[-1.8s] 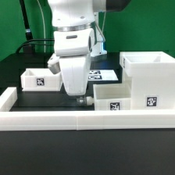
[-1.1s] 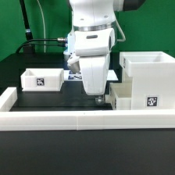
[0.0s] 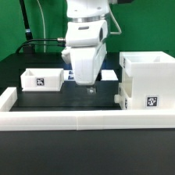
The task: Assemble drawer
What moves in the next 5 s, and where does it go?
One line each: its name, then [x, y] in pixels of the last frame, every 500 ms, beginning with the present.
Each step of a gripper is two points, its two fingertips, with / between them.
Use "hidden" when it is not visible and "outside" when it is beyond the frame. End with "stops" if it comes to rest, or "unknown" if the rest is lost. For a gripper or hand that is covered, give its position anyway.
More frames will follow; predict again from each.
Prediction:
gripper: [93, 93]/[97, 81] [69, 73]/[76, 64] [64, 70]/[75, 62] [52, 68]/[70, 61] [52, 69]/[74, 64] [53, 73]/[78, 71] [53, 76]/[77, 73] [49, 67]/[74, 65] [48, 75]/[71, 74] [46, 82]/[69, 81] [53, 82]/[72, 81]

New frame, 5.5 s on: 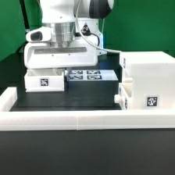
white drawer with knob: [45, 80] [47, 77] [50, 74] [52, 72] [56, 75] [63, 75] [71, 76] [83, 79] [94, 80] [98, 80] [103, 80]
gripper: [61, 82]/[64, 82] [62, 82]/[63, 82] [66, 74]/[67, 74] [67, 72]/[68, 71] [68, 72]/[69, 72] [68, 72]/[69, 71] [72, 73]/[73, 73] [76, 75]/[77, 74] [85, 77]/[84, 77] [93, 76]/[93, 76] [98, 76]/[98, 76]

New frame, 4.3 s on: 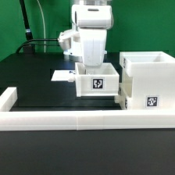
white drawer with knob: [97, 80] [101, 80] [105, 81] [107, 82] [111, 82] [115, 82] [116, 82] [116, 82] [116, 82] [116, 82] [119, 82]
gripper: [87, 77]/[87, 76] [98, 76]/[98, 76] [98, 77]/[98, 76] [99, 79]/[99, 79] [103, 79]/[103, 79] [106, 79]/[106, 78] [107, 79]/[106, 78] [106, 72]/[103, 65] [86, 57]/[83, 51] [74, 70]/[72, 62] [76, 86]/[75, 76]

